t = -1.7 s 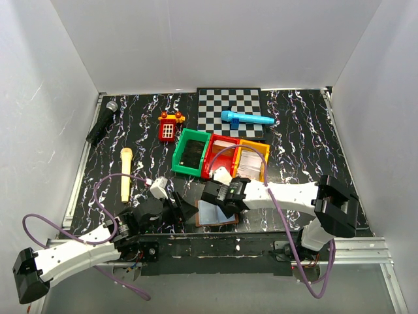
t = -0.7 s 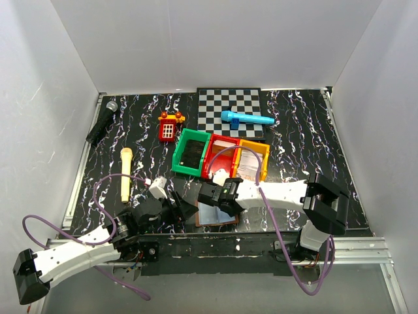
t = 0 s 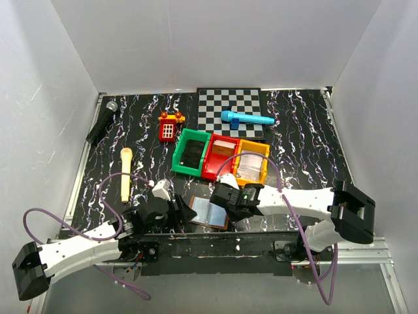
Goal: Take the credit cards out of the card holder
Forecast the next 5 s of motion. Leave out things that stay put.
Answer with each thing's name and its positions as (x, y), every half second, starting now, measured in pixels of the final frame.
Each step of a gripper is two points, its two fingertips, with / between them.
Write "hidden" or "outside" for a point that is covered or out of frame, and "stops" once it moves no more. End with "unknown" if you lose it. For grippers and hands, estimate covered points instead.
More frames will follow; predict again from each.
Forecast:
robot's left gripper: (185, 215)/(196, 213) (193, 211)/(205, 212) (193, 213)/(206, 214) (195, 214)/(207, 215) (204, 216)/(215, 218) (220, 216)/(229, 221) (203, 205)/(214, 209) (190, 213)/(203, 215) (187, 214)/(201, 215) (194, 214)/(206, 216) (201, 212)/(212, 215)

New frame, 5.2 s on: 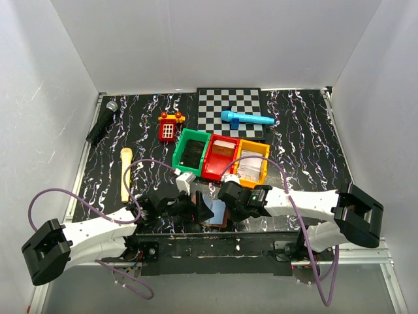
robot's left gripper: (203, 211)/(214, 215) (211, 208)/(221, 213) (213, 212)/(223, 216) (206, 205)/(218, 209) (197, 208)/(210, 213) (201, 206)/(215, 212) (201, 211)/(214, 217) (202, 211)/(216, 218) (203, 214)/(214, 220) (197, 213)/(208, 217) (179, 206)/(193, 209)

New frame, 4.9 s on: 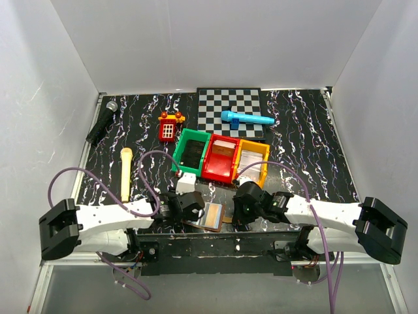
robot's left gripper: (182, 208)/(195, 210) (189, 201)/(200, 203) (208, 210)/(219, 215) (204, 214)/(217, 220) (199, 213)/(211, 218) (189, 207)/(203, 211) (205, 210)/(218, 218) (204, 211)/(217, 219) (203, 213)/(216, 221) (200, 213)/(214, 220) (195, 210)/(209, 216)

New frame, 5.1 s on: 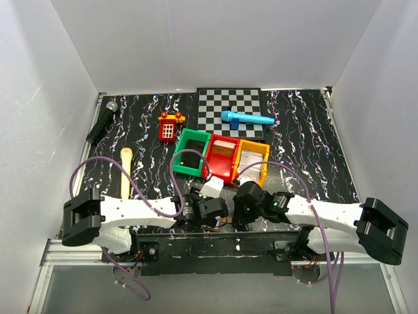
robot's left gripper: (197, 208)/(212, 215) (203, 213)/(217, 221) (205, 215)/(218, 223) (203, 215)/(215, 222) (196, 212)/(210, 218) (197, 210)/(211, 217) (204, 211)/(218, 219) (206, 210)/(220, 218) (204, 213)/(217, 221) stops

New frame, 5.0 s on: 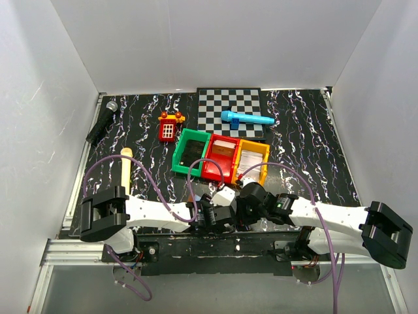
robot's left gripper: (205, 215)/(219, 223) (200, 213)/(214, 221) (196, 212)/(210, 219) (196, 210)/(211, 218) (197, 210)/(211, 218) (192, 207)/(207, 214) (191, 202)/(205, 208) (200, 213)/(203, 215) (200, 215)/(202, 216) (193, 210)/(196, 211) (195, 207)/(198, 207)
robot's right gripper: (235, 221)/(235, 221) (235, 221)/(235, 221) (235, 221)/(235, 221) (235, 221)/(235, 221) (233, 220)/(236, 219) (235, 218)/(235, 218) (240, 213)/(240, 213) (241, 213)/(247, 212) (234, 202)/(242, 200) (213, 203)/(217, 202) (207, 208)/(213, 207)

